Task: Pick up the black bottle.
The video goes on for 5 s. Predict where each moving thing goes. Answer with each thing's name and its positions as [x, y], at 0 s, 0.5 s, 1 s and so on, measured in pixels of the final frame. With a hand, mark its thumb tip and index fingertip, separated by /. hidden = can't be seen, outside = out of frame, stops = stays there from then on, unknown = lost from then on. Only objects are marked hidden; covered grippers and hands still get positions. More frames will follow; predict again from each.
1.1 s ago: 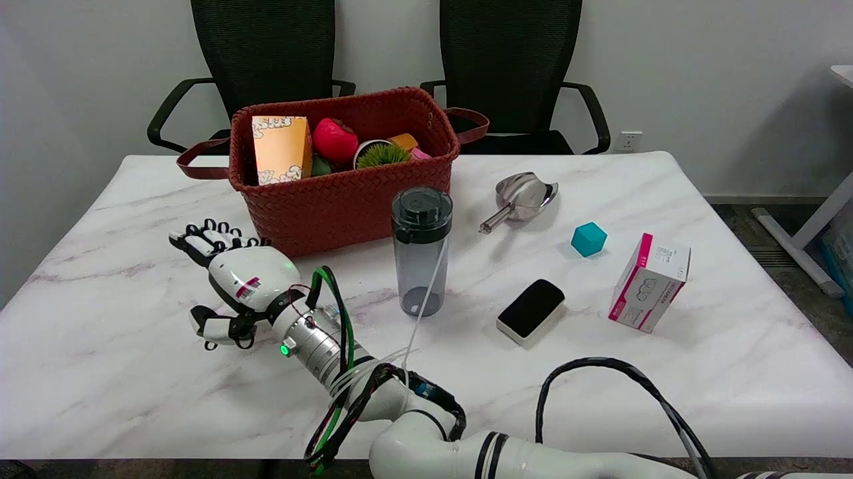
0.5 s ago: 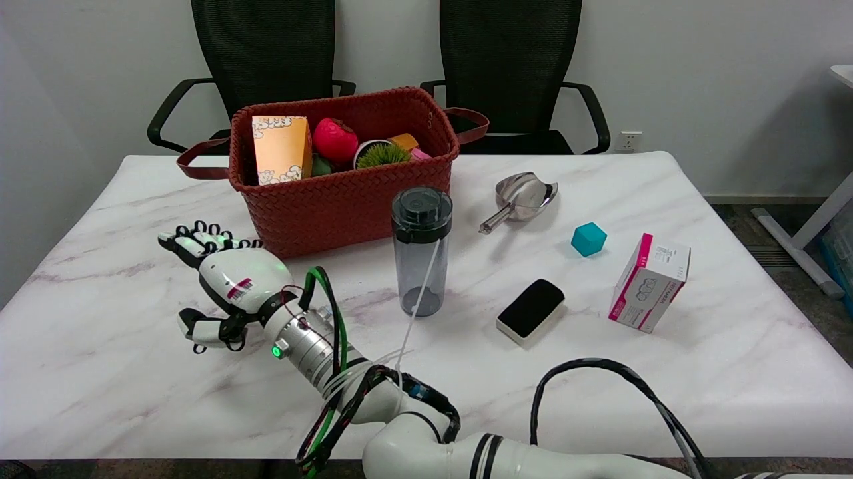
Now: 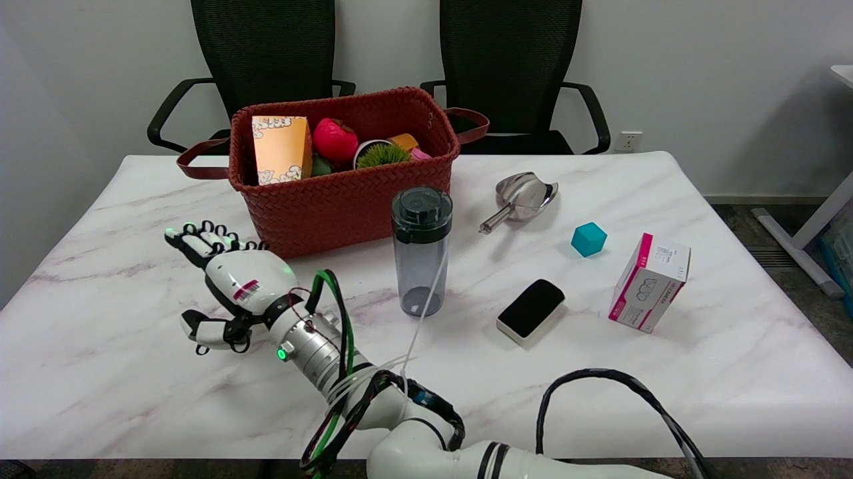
five-fingered robot hand: [187, 317]/[168, 237] [205, 304]/[215, 203] [220, 285]/[258, 166] [232, 250]/[293, 123] [256, 211]/[334, 84] [304, 186]/[407, 64] [348, 181]/[453, 77] [392, 181]/[493, 98] [399, 209]/[496, 125] [406, 232]/[499, 149] [414, 245]/[500, 169]

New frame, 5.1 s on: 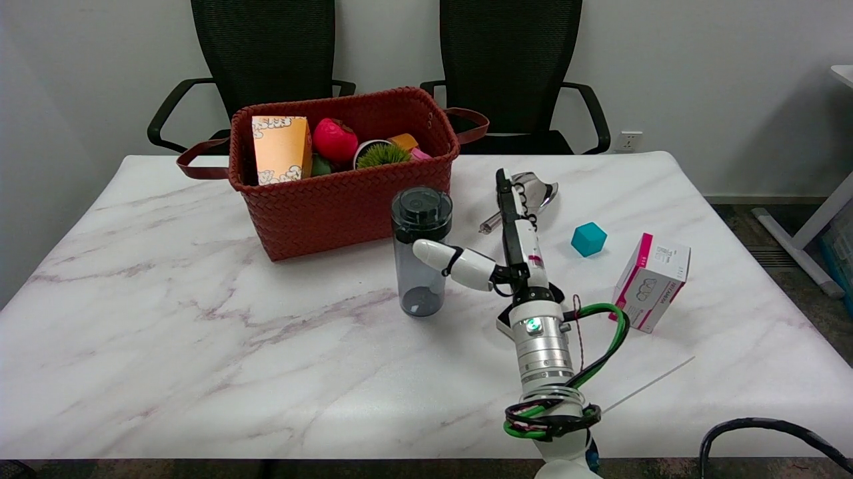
five-fingered robot hand: [416, 247]/[500, 173] [416, 247]/[494, 186] [411, 256]/[485, 198] [403, 270]/[472, 209] [395, 280]/[461, 219] [389, 276]/[452, 222] [383, 273]/[444, 225] [378, 270]/[435, 229] [377, 269]/[424, 234] [375, 269]/[412, 239] [376, 260]/[410, 233]

